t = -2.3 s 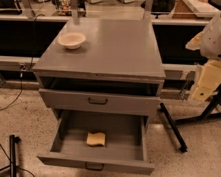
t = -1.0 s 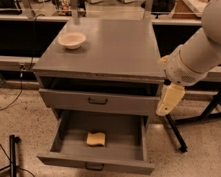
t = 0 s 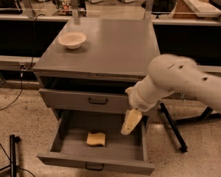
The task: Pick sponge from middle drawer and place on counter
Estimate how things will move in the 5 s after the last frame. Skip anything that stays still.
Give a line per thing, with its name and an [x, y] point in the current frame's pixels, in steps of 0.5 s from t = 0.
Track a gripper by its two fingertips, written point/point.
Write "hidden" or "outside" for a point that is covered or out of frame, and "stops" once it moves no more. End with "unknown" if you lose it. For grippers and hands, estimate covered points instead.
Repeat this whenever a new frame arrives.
robot gripper with yellow fingers: [125, 133]/[126, 91] [122, 131]/[124, 90] [118, 137]/[120, 97] [112, 147]/[113, 108] [109, 149]/[111, 111] [105, 154]/[106, 116] [101, 159]/[105, 122] [98, 162]/[105, 126] [95, 157]/[102, 123] [92, 148]/[99, 119] [94, 139]/[99, 120]

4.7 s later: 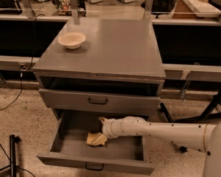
yellow sponge: [96, 139] [96, 139] [96, 139] [96, 139] [96, 139] [94, 141] [92, 140] [90, 133] [89, 123] [97, 114] [102, 108]
robot gripper with yellow fingers: [92, 143]/[99, 118] [94, 141]/[99, 120] [95, 144]/[99, 121] [95, 149]/[101, 120] [96, 154]/[100, 127] [94, 150]/[97, 132] [92, 146]/[95, 132] [90, 140]/[92, 127] [90, 129]/[91, 116] [99, 120]/[99, 106] [103, 113]/[103, 100]

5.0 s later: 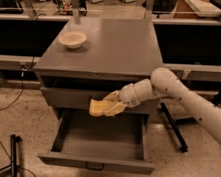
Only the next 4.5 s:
yellow sponge: [102, 108] [102, 107] [104, 101] [106, 87] [108, 72] [120, 63] [131, 57] [133, 53] [135, 50] [133, 53]
robot gripper with yellow fingers: [103, 113]/[103, 100] [103, 112]/[104, 99] [105, 106]/[107, 94] [108, 92]/[109, 79] [110, 77]/[112, 65] [122, 68]/[125, 56] [132, 62]/[136, 52] [133, 59]/[137, 49] [134, 56]/[138, 47] [130, 58]/[139, 48]

